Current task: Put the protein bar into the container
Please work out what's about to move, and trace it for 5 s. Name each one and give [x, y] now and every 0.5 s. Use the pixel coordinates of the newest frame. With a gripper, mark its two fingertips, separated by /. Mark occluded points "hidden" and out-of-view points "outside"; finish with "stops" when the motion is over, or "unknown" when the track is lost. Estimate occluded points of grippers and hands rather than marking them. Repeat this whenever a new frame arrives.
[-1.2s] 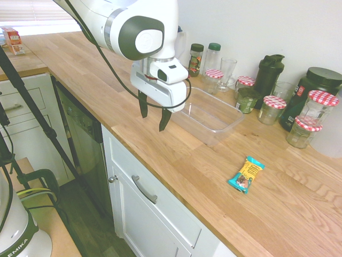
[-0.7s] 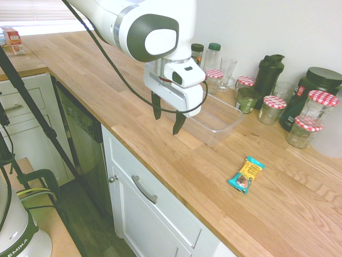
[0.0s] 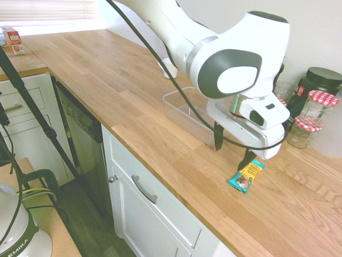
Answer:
yellow and teal protein bar: [246, 175] [246, 175] [246, 175] [246, 175] [246, 175] [249, 164] [255, 147] [221, 99] [203, 100] [203, 113] [205, 123]
gripper: [240, 168]/[219, 149] [262, 175]/[239, 156] [264, 179]/[242, 161] [262, 179]/[241, 161] [260, 180]/[239, 163] [256, 176]/[243, 165] [262, 144]/[254, 139] [223, 85]/[215, 83] [209, 100]/[203, 98] [210, 114]/[204, 112] [211, 124]/[205, 121]

